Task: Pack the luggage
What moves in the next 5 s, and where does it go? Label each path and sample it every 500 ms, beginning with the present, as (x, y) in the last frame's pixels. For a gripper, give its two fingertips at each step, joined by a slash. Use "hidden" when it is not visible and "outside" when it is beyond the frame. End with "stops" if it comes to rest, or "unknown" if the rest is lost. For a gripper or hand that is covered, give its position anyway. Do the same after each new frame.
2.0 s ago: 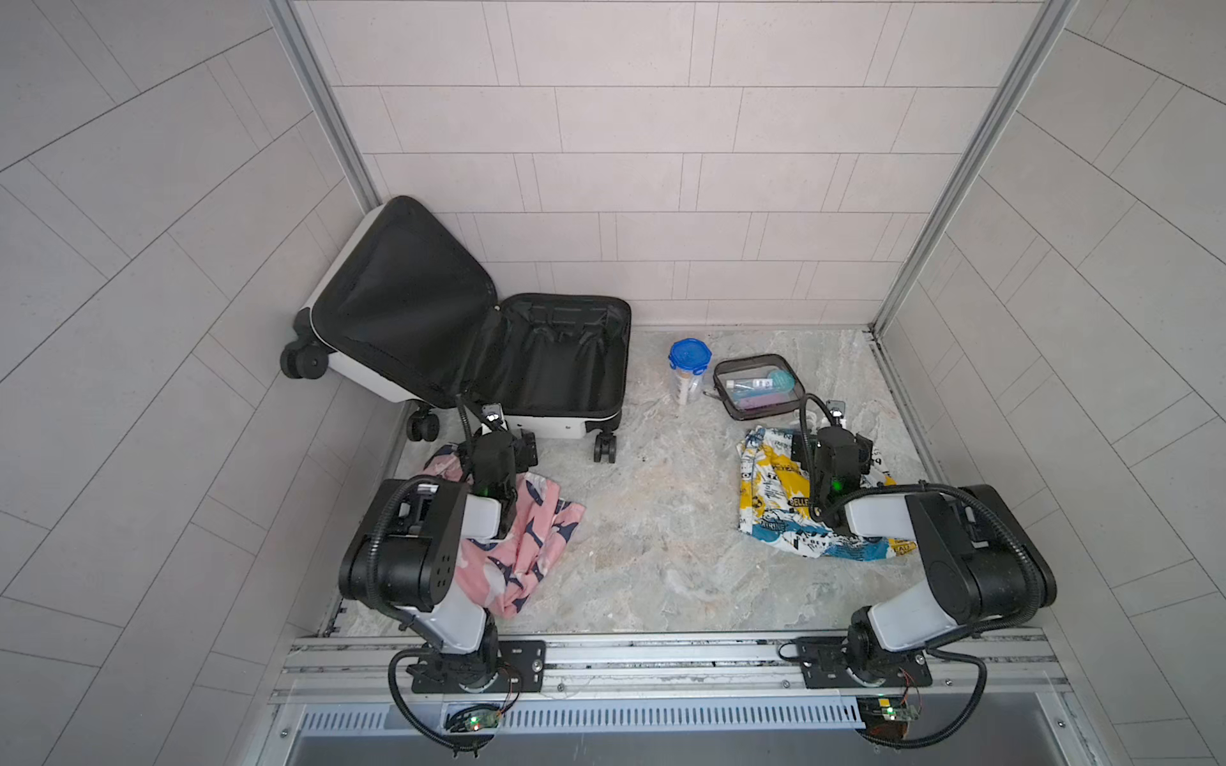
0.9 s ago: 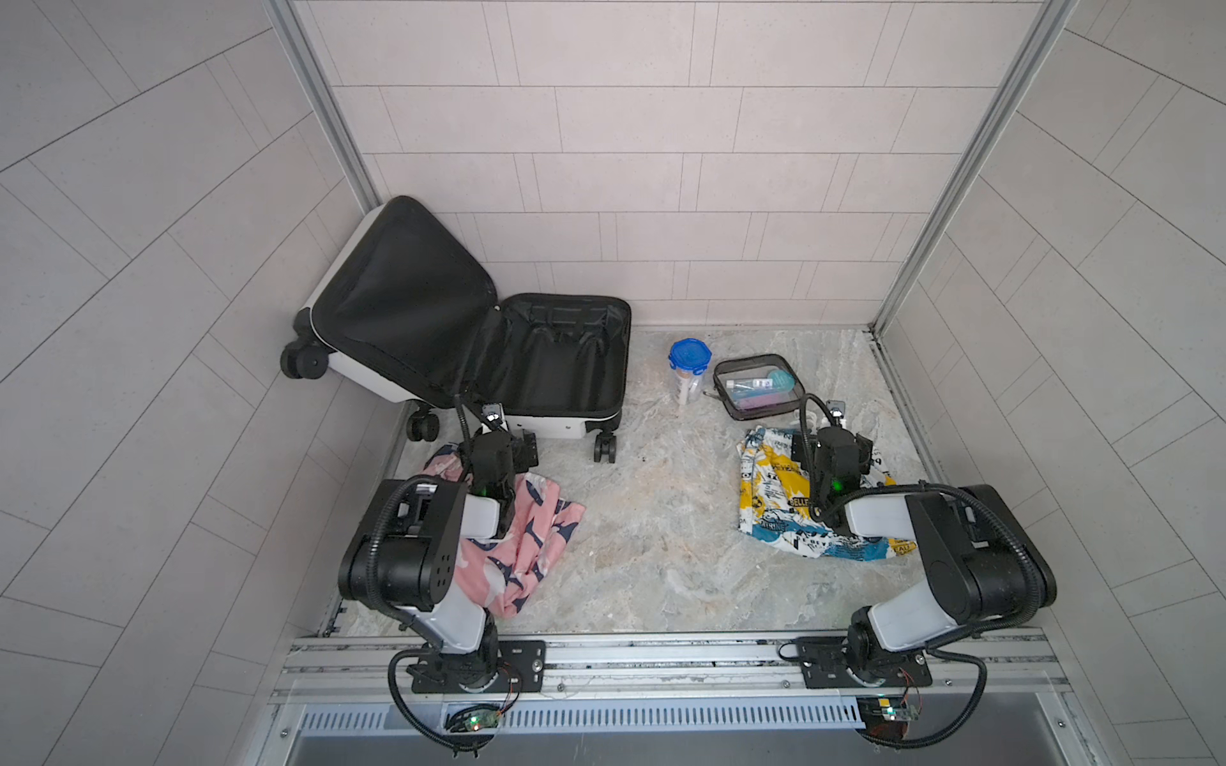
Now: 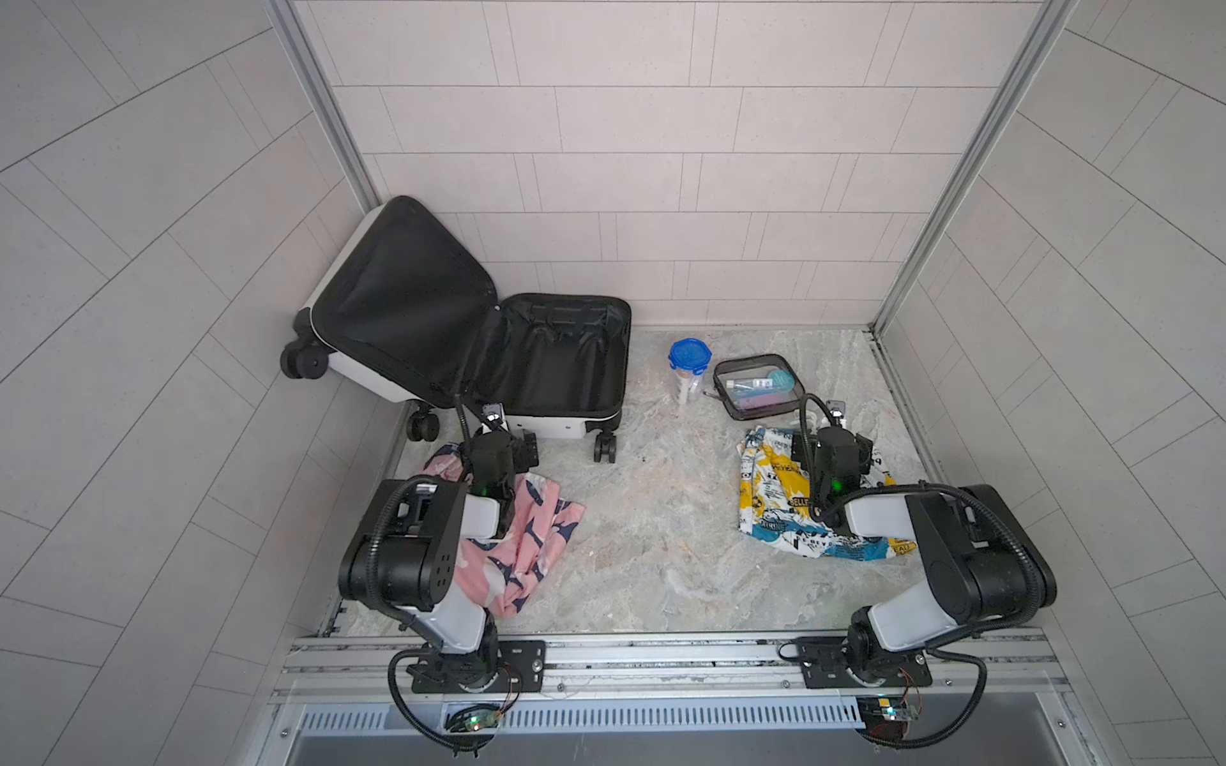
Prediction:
yellow, blue and white printed shorts: (812, 496) (812, 496) (812, 496) (812, 496) (812, 496) (810, 497) (809, 498) (766, 511) (705, 525) stops
left gripper: (529, 433)/(533, 460) (528, 432)/(532, 459) (511, 415)/(521, 445) (466, 379)/(490, 419) (503, 404)/(517, 437) (551, 437)/(561, 469) (599, 471)/(604, 501) (615, 479)/(619, 511) (603, 489)/(607, 521) (615, 499)/(618, 533) (636, 506)/(634, 537)
right gripper: (799, 435)/(795, 458) (799, 434)/(795, 457) (820, 425)/(811, 450) (870, 404)/(849, 435) (797, 444)/(788, 474) (768, 467)/(764, 492) (739, 489)/(740, 509) (688, 519)/(690, 532) (622, 512)/(627, 539) (677, 482)/(681, 518) (746, 496)/(746, 530)

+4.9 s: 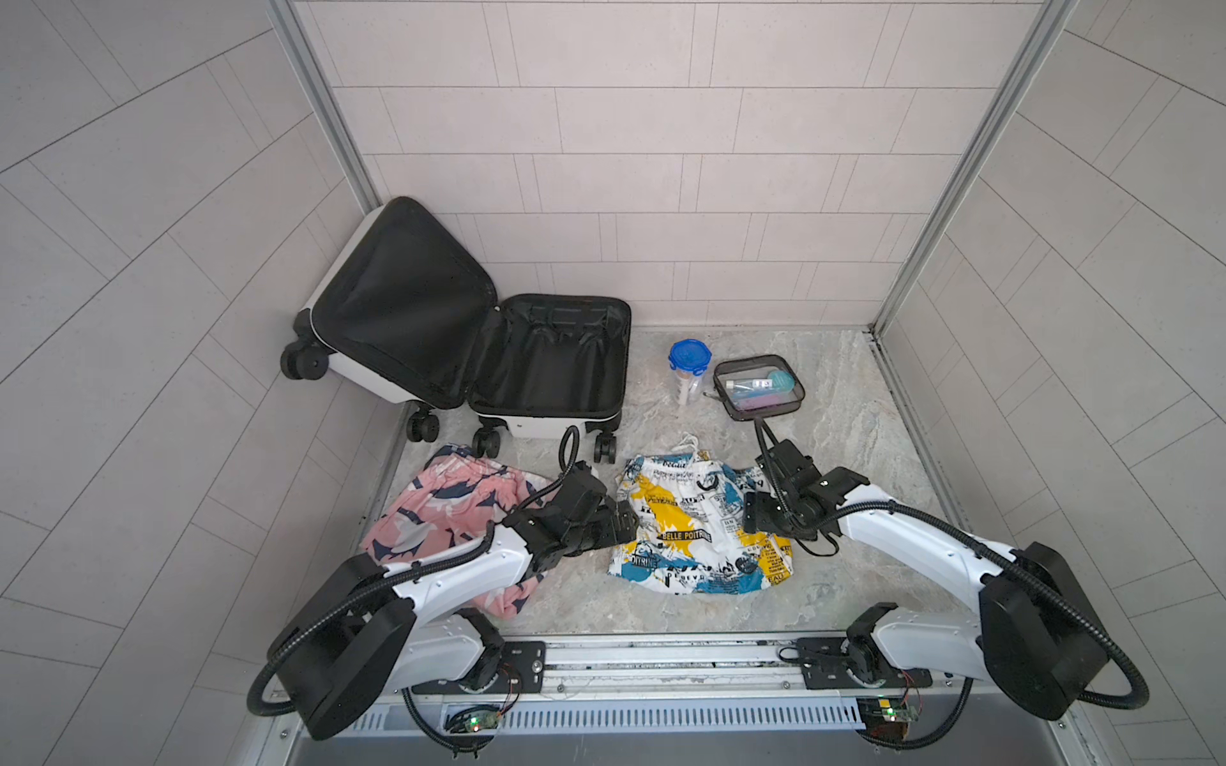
yellow, blue and white printed shorts: (697, 527) (697, 527) (692, 527) (676, 496) (634, 444) (582, 383) (557, 357) (557, 361) (556, 365) stops
left gripper: (632, 507)/(630, 540) (647, 502)/(646, 530) (659, 513)/(657, 527) (665, 479)/(663, 492) (621, 435)/(619, 448) (570, 364)/(568, 377) (540, 332)/(538, 345) (536, 338)/(534, 351) (533, 345)/(531, 357) (528, 341)/(527, 360) (530, 334)/(531, 358)
right gripper: (747, 496)/(747, 530) (743, 498)/(743, 530) (736, 513)/(736, 527) (703, 481)/(703, 494) (659, 431)/(659, 444) (598, 373)/(598, 386) (583, 343)/(583, 356) (590, 334)/(590, 353) (596, 325)/(596, 350) (605, 313)/(605, 341) (607, 319)/(607, 346)

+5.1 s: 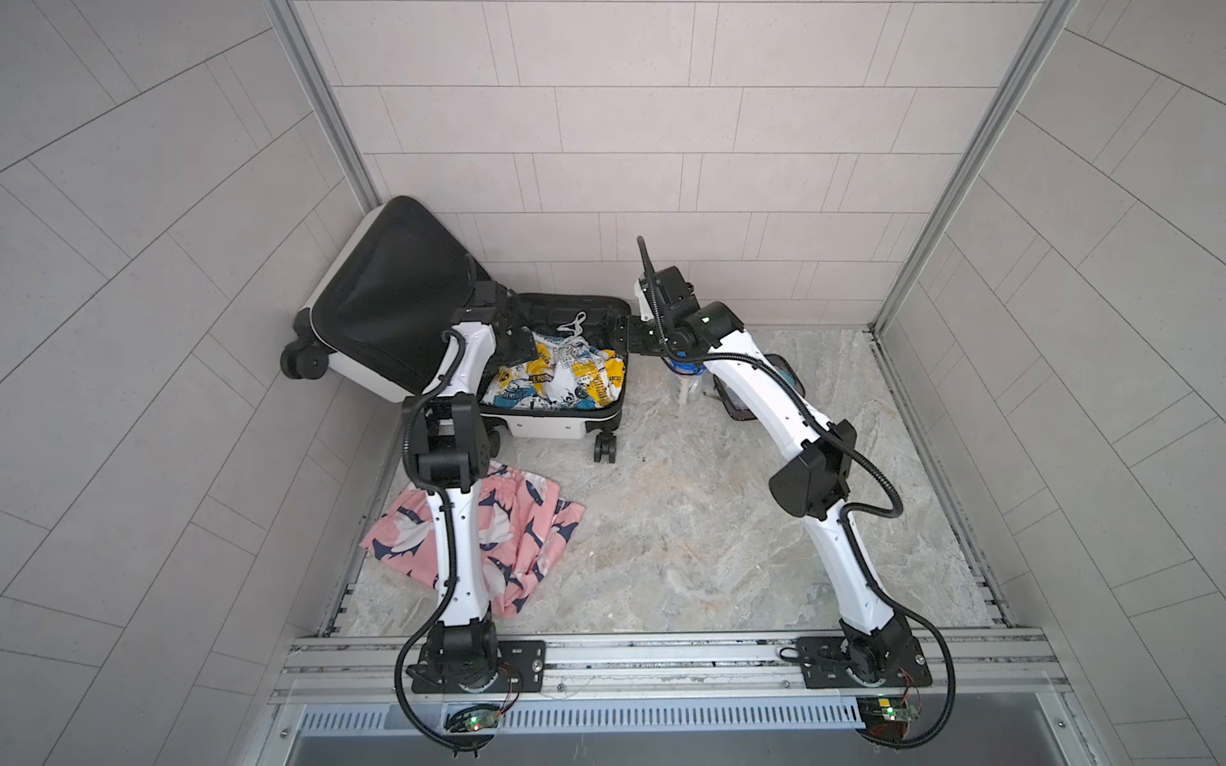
pink and navy patterned shorts: (475, 529) (475, 529) (475, 529) (475, 529) (475, 529) (475, 529) (533, 548) (617, 544) (678, 536) stops
left gripper: (531, 333)/(533, 358) (519, 306)/(523, 335) (552, 416)/(556, 447) (582, 515)/(579, 540) (585, 539)/(581, 559) (584, 546)/(580, 558) (632, 548)/(628, 557) (707, 529)/(703, 538) (764, 504)/(759, 523) (688, 490)/(682, 518) (625, 502)/(619, 535)
right gripper: (607, 322)/(607, 349) (636, 331)/(636, 366) (656, 412)/(659, 445) (681, 477)/(683, 509) (690, 482)/(692, 515) (695, 479)/(696, 513) (705, 477)/(705, 509) (743, 469)/(741, 504) (780, 473)/(774, 506) (764, 481)/(759, 512) (753, 494)/(749, 524)

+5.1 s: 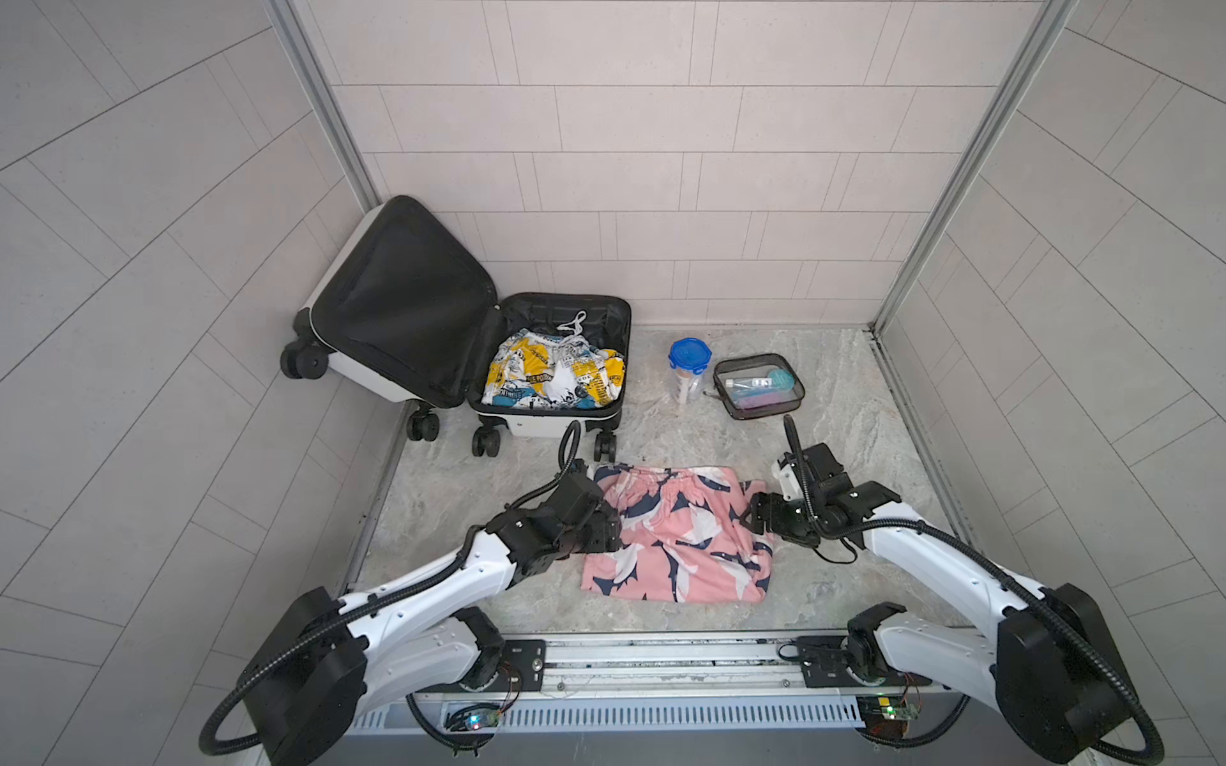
pink and navy patterned shorts: (678, 536) (677, 536) (672, 534) (658, 508) (627, 437) (580, 368) (554, 345) (550, 351) (552, 366) stops
left gripper: (617, 515)/(613, 548) (607, 523)/(603, 553) (617, 511)/(615, 536) (617, 493)/(615, 506) (597, 423)/(595, 437) (559, 350)/(557, 364) (531, 320)/(531, 333) (534, 325)/(534, 338) (531, 345)/(529, 356) (519, 341)/(519, 364) (521, 343)/(521, 366)
right gripper: (753, 498)/(749, 529) (740, 514)/(736, 544) (719, 514)/(718, 538) (697, 493)/(697, 506) (666, 431)/(666, 444) (611, 366)/(611, 379) (582, 333)/(582, 347) (571, 340)/(571, 353) (580, 350)/(580, 362) (579, 339)/(580, 362) (594, 320)/(594, 345)

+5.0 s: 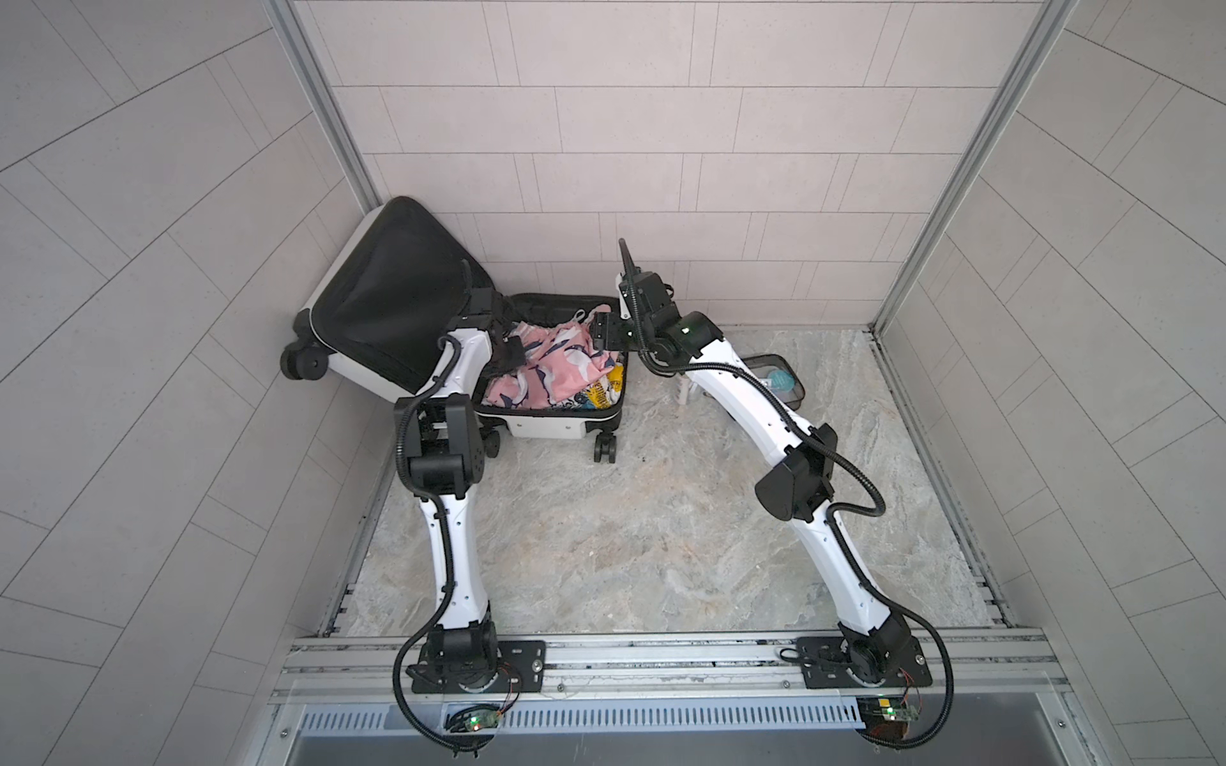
left gripper: (521, 343)/(521, 366) (513, 347)/(513, 370) (547, 351)/(544, 371) (580, 355)/(575, 372) (607, 360)/(599, 376) (607, 372)/(598, 387) (601, 350)/(596, 368) (586, 312)/(590, 331) (572, 394)/(568, 415) (569, 453)/(563, 475) (580, 464)/(572, 485)
right gripper: (594, 320)/(594, 345) (628, 306)/(628, 337) (665, 322)/(663, 353) (701, 338)/(698, 368) (734, 352)/(730, 382) (753, 358)/(747, 389) (785, 357)/(776, 386) (822, 364)/(808, 389) (802, 376)/(800, 401) (793, 385)/(794, 403) (793, 396)/(795, 408)

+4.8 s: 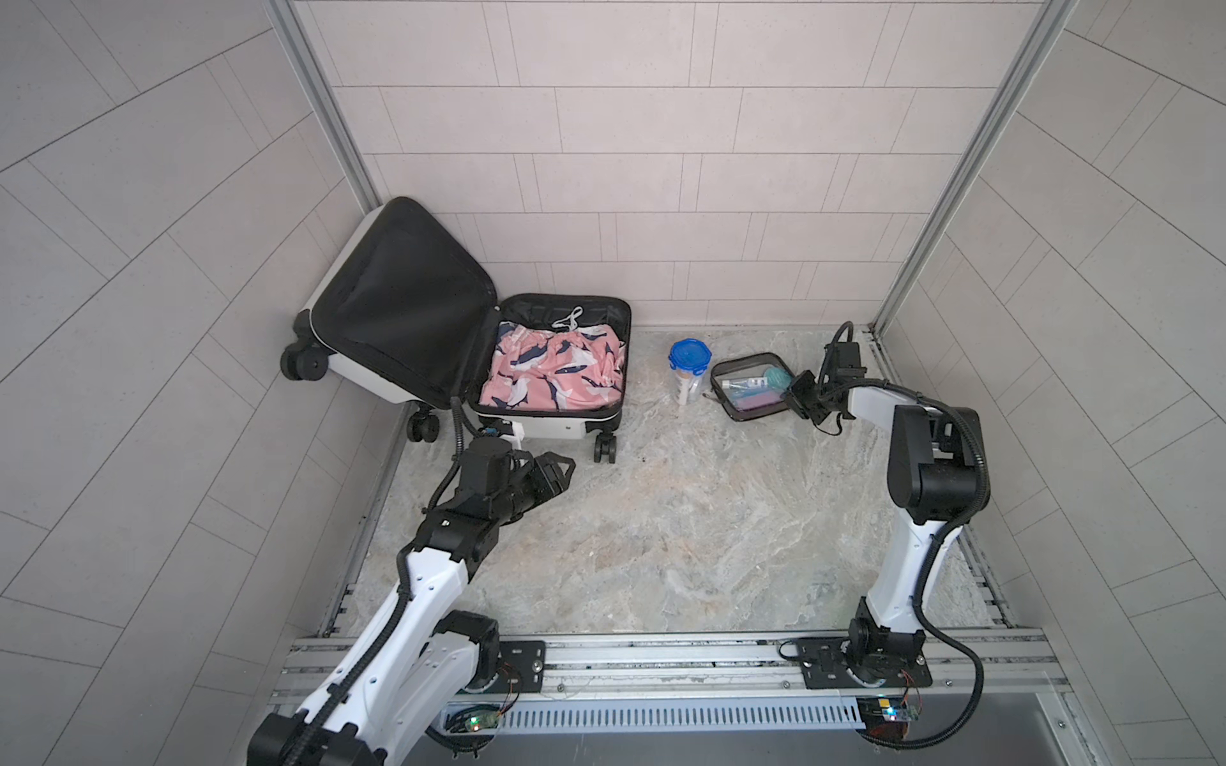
clear toiletry bag with black trim: (755, 387) (756, 408) (718, 471) (710, 487) (707, 492) (701, 496) (680, 498) (680, 498) (667, 481) (634, 421) (575, 369)
left gripper: (573, 462)/(565, 483) (594, 468)/(586, 489) (649, 479)/(640, 500) (655, 489)/(647, 511) (670, 502)/(664, 525) (684, 490)/(672, 511) (655, 481)/(646, 502) (648, 492)/(642, 505) (634, 476)/(630, 487) (602, 418)/(599, 430) (548, 368)/(544, 380)
right gripper: (791, 391)/(793, 402) (793, 408)/(795, 419) (760, 467)/(762, 479) (750, 453)/(747, 476) (734, 431)/(732, 457) (720, 452)/(718, 475) (703, 479)/(701, 504) (706, 487)/(706, 502) (704, 475)/(704, 489) (680, 422)/(680, 435) (620, 365)/(620, 378)

